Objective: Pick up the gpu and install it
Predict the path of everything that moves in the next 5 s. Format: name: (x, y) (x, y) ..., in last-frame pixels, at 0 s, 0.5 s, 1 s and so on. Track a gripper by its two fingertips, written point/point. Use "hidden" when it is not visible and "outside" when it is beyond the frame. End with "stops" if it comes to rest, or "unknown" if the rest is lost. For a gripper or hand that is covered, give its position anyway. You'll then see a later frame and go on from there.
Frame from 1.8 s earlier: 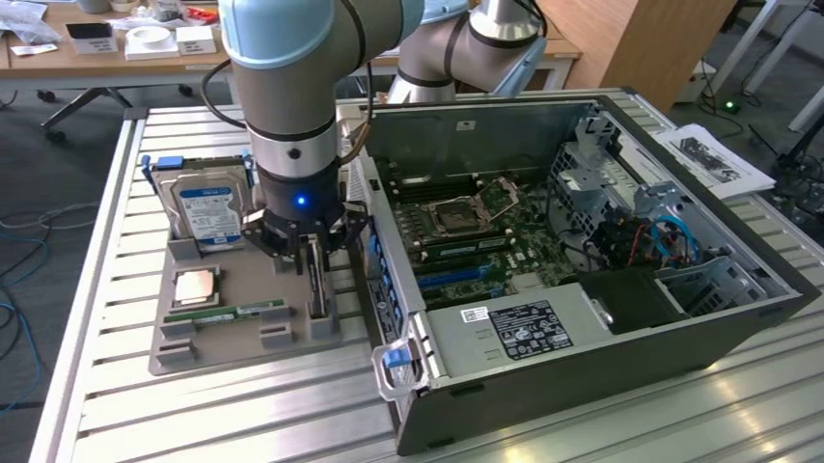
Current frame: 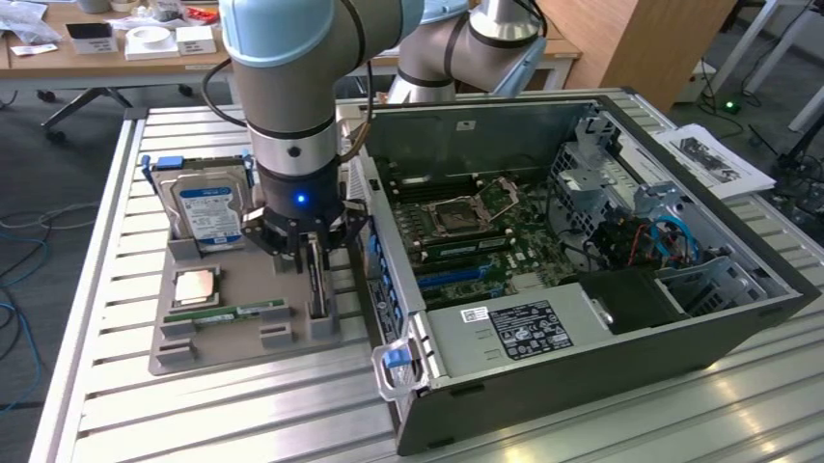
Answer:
gripper: (326, 263)/(303, 266) (326, 263)/(303, 266) (326, 263)/(303, 266) (325, 264)/(304, 266) (321, 264)/(308, 266) (321, 264)/(308, 266) (321, 264)/(308, 266) (321, 264)/(307, 266) (321, 262)/(307, 264) (320, 256)/(306, 258) (320, 247)/(305, 249)

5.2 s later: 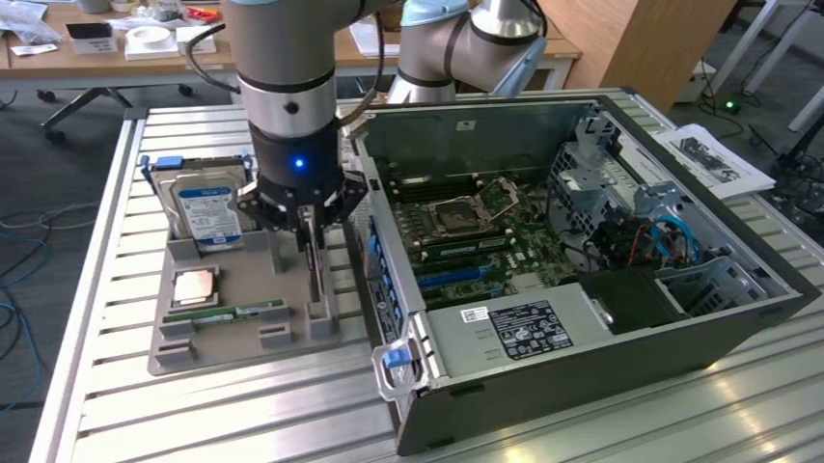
graphics card: (312, 253) (310, 240) (308, 226) (307, 210) (306, 193) (305, 180) (304, 170) (303, 159) (302, 149) (303, 140) (312, 139)
gripper: (319, 243)/(305, 245) (318, 231)/(303, 233) (317, 217)/(302, 219) (316, 203)/(300, 205) (315, 187)/(298, 189) (313, 170)/(296, 172) (312, 153)/(294, 154) (310, 139)/(292, 140) stops

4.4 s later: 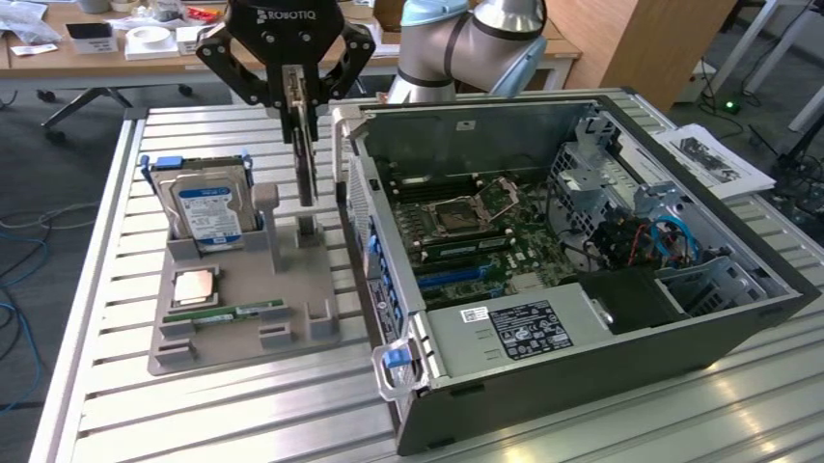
graphics card: (301, 140) (310, 139) (319, 139) (328, 138) (336, 137) (344, 136) (352, 135) (363, 134) (374, 134) (385, 133) (398, 132)
gripper: (310, 138)/(292, 139) (314, 138)/(296, 139) (326, 137)/(308, 138) (336, 136)/(318, 137) (342, 135)/(324, 137) (348, 135)/(330, 136) (356, 134)/(338, 135) (363, 133)/(345, 135) (371, 133)/(354, 134) (383, 131)/(366, 133) (398, 130)/(382, 131)

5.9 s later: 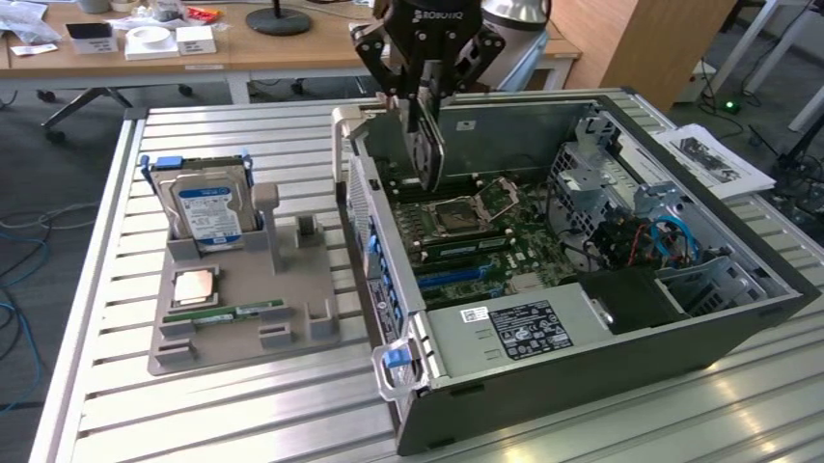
graphics card: (426, 130) (441, 128) (456, 127) (470, 126) (484, 126) (498, 125) (510, 124) (521, 123) (532, 122) (540, 122) (548, 121)
gripper: (426, 127)/(410, 128) (440, 126)/(425, 127) (455, 124)/(440, 126) (469, 123)/(454, 124) (484, 122)/(469, 123) (497, 120)/(483, 122) (511, 119)/(496, 120) (521, 118)/(507, 119) (532, 117)/(518, 118) (537, 116)/(524, 117) (549, 115)/(535, 116)

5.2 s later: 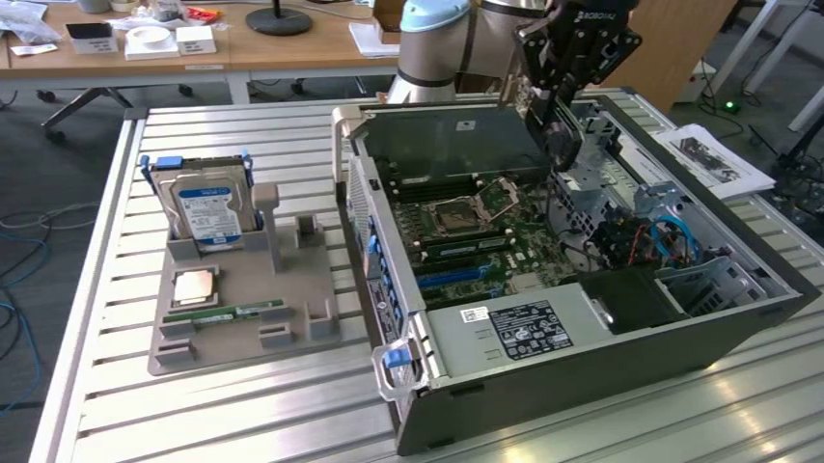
graphics card: (551, 121) (559, 120) (567, 120) (574, 119) (581, 118) stops
gripper: (553, 115)/(540, 116) (564, 113)/(550, 115) (573, 113)/(560, 114) (582, 112)/(569, 113) (590, 111)/(577, 112) stops

